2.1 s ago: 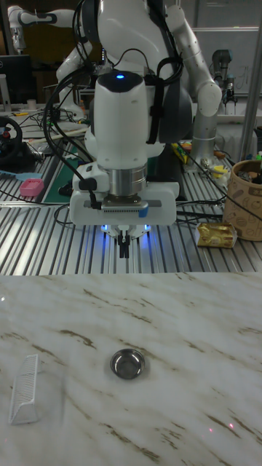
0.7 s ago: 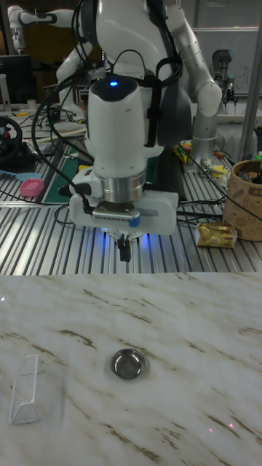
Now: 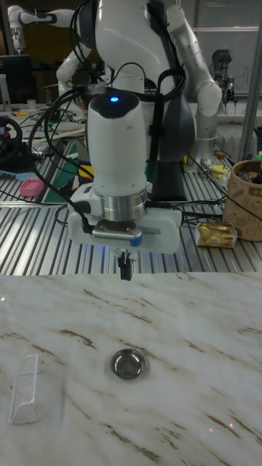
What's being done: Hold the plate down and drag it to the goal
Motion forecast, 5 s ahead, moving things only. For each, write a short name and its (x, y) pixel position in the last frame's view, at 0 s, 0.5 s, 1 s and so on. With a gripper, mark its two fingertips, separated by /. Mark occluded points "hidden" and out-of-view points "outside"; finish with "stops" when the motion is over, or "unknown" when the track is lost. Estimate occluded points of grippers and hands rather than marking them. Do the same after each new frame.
robot gripper: (123, 279)/(129, 280) (123, 281)/(128, 282) (122, 283)/(127, 284) (122, 284)/(127, 285) (122, 284)/(127, 286) (125, 294)/(130, 295) (128, 306)/(133, 307) (131, 318)/(136, 319) (132, 330)/(137, 331) (129, 338)/(134, 340) (129, 347)/(134, 348)

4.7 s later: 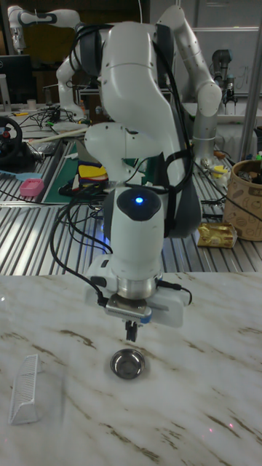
small round metal plate: (128, 364) (128, 364) (128, 364) (128, 364) (128, 364) (128, 364) (126, 365) (123, 365) (121, 366) (113, 369) (106, 373)
robot gripper: (129, 340)/(133, 341) (129, 351)/(134, 352) (128, 358)/(133, 360) (126, 363)/(131, 365) (124, 365)/(129, 367) (122, 366)/(127, 368) (118, 367)/(123, 369) (113, 368)/(118, 369) (109, 369)/(114, 370) (101, 372)/(106, 373) (93, 375)/(98, 376)

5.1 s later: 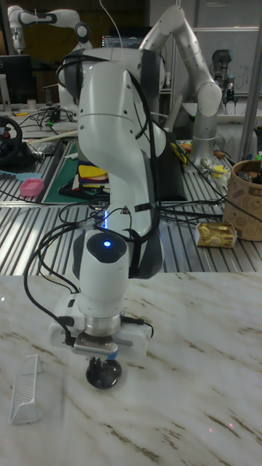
small round metal plate: (104, 373) (98, 375) (93, 377) (90, 379) (86, 380) stops
robot gripper: (92, 376)/(96, 377) (85, 378)/(90, 379) (81, 380)/(85, 381) (77, 382)/(81, 383) (73, 384)/(78, 385) (74, 384)/(78, 385) stops

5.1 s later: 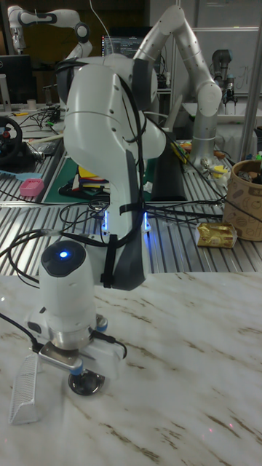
small round metal plate: (86, 380) (86, 381) (85, 381) (84, 382) (72, 387) (60, 391) (57, 392) (54, 394) stops
robot gripper: (76, 384)/(80, 386) (75, 384)/(79, 386) (74, 384)/(78, 386) (73, 384)/(77, 387) (61, 389)/(65, 391) (49, 394)/(54, 396) (50, 394)/(55, 396) (51, 394)/(56, 396) (53, 392)/(58, 394) (56, 389)/(61, 391) (62, 390)/(66, 392)

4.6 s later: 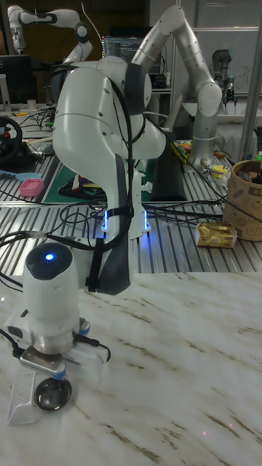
small round metal plate: (53, 394) (53, 394) (53, 394) (53, 394) (52, 394) (51, 394) (44, 393) (37, 392) stops
robot gripper: (57, 388)/(61, 390) (63, 390)/(67, 393) (69, 393)/(73, 395) (75, 395)/(79, 397) (74, 396)/(78, 398) (72, 397)/(76, 399) (65, 398)/(70, 400) (59, 398)/(64, 400) (60, 395)/(64, 397) (66, 383)/(71, 385) (77, 364)/(81, 366)

